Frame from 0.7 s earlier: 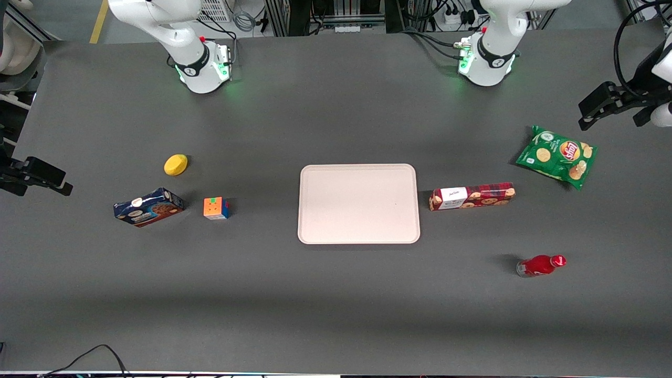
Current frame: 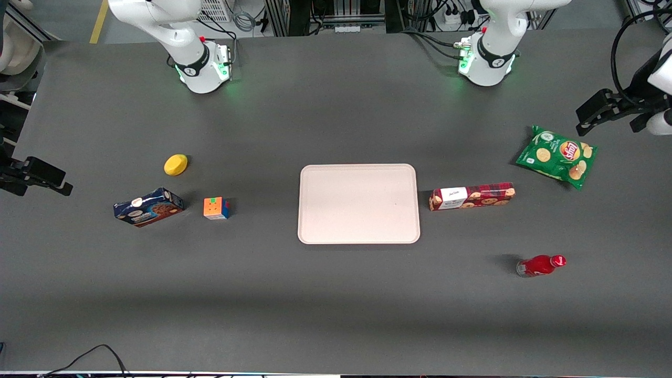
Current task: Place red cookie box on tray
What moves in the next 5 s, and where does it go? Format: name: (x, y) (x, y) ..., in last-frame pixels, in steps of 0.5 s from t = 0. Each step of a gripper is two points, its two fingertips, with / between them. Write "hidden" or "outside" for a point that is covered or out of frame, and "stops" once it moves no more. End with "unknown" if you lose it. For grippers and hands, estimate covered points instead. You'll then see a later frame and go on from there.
red cookie box: (472, 196) (472, 196) (472, 196) (472, 196) (472, 196) (472, 196) (472, 196) (472, 196) (474, 196) (480, 201) (489, 207)
gripper: (578, 133)/(628, 129) (565, 142)/(612, 142) (556, 163)/(593, 187) (522, 177)/(542, 208) (487, 182)/(499, 211) (476, 178)/(485, 205) (468, 179)/(477, 204) (465, 185)/(471, 202) (467, 192)/(469, 198) (480, 196)/(483, 202) (488, 198)/(494, 202)

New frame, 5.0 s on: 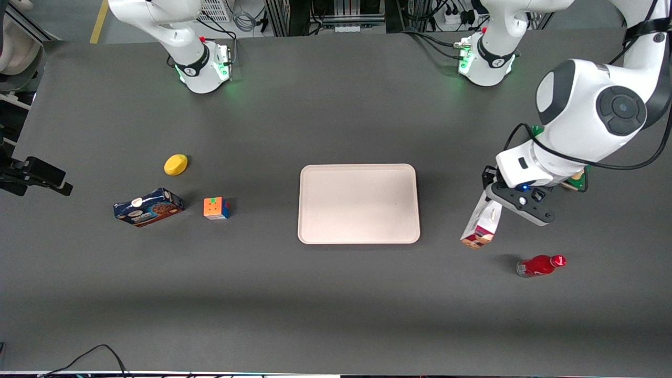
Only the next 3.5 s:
red cookie box: (489, 208) (451, 204) (413, 201) (407, 198) stops
gripper: (487, 199)/(493, 202) (433, 188)/(440, 189) (406, 194)/(413, 195) (401, 195)/(407, 195) (396, 196)/(402, 196) (398, 197)/(404, 197) (395, 199)/(408, 198) (393, 206)/(421, 205)

